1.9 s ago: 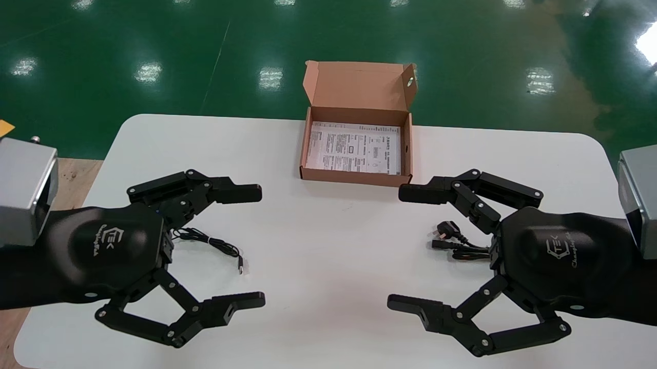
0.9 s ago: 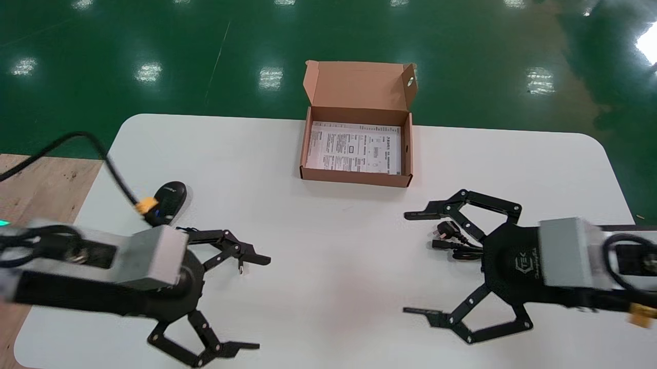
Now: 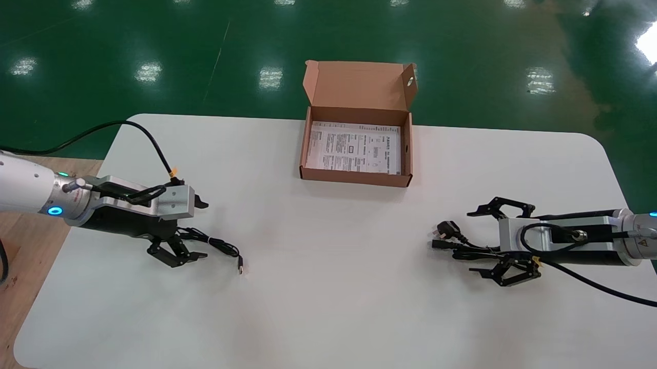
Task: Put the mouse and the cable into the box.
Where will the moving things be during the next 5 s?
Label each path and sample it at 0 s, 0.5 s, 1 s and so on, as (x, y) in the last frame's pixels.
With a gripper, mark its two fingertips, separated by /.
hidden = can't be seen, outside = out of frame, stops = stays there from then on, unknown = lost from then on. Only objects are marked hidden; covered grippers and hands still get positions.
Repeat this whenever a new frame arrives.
black wired mouse: (165, 204) (165, 204) (165, 204) (167, 192) (169, 171) (172, 151) (189, 100) (216, 30) (254, 39) (227, 56) (283, 97)
black power cable: (473, 244) (474, 242) (475, 240) (472, 217) (466, 181) (460, 146) (419, 127) (355, 121) (356, 141) (358, 148) (360, 156)
robot's left gripper: (203, 255)/(207, 215) (199, 255)/(203, 217) (200, 254)/(204, 218) (203, 249)/(206, 225) (206, 240)/(207, 231) (205, 165)/(205, 161) outside outside outside outside (316, 22)/(316, 17)
robot's right gripper: (477, 254)/(476, 212) (483, 244)/(483, 205) (482, 244)/(482, 208) (479, 238)/(479, 212) (477, 230)/(477, 220) (467, 183)/(468, 178) (402, 99)/(402, 94) (363, 122)/(362, 118) (361, 142)/(360, 138) (372, 124)/(372, 116) (456, 85)/(465, 59)

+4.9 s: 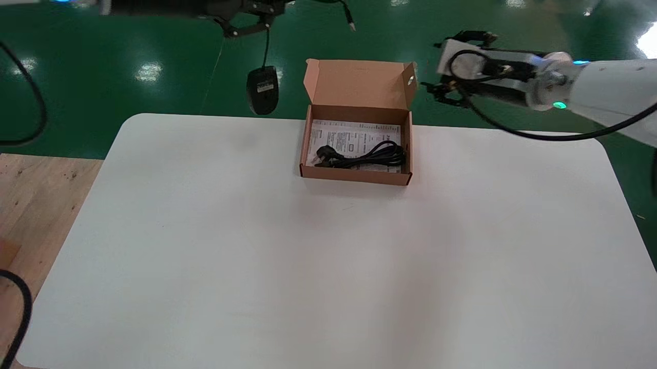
black wired mouse: (263, 90) (364, 122) (356, 128) (348, 133) stops
robot's left gripper: (298, 10)/(298, 6) (354, 70)/(354, 66) (356, 124)/(356, 120) (352, 150)/(351, 147) (341, 144)/(341, 141) (339, 145)/(338, 140) (346, 162)/(342, 145) (342, 177)/(328, 143) (317, 197)/(300, 147) (274, 258)/(265, 185) (248, 312)/(249, 221)
robot's right gripper: (436, 85)/(442, 64) (543, 107)/(560, 67) (626, 132)/(651, 84) outside outside (653, 175)/outside (597, 161)/(618, 114) (522, 156)/(544, 109) (462, 175)/(482, 124) (416, 237)/(429, 169) (402, 303)/(406, 212)

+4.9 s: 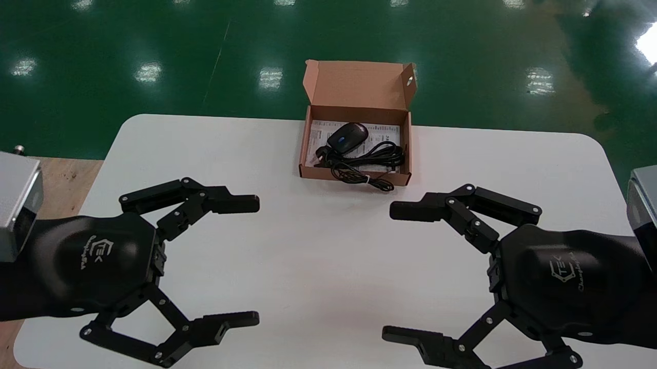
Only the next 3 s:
robot's right gripper: (403, 298)/(408, 209) (404, 292)/(409, 206) (405, 286)/(411, 202) stops

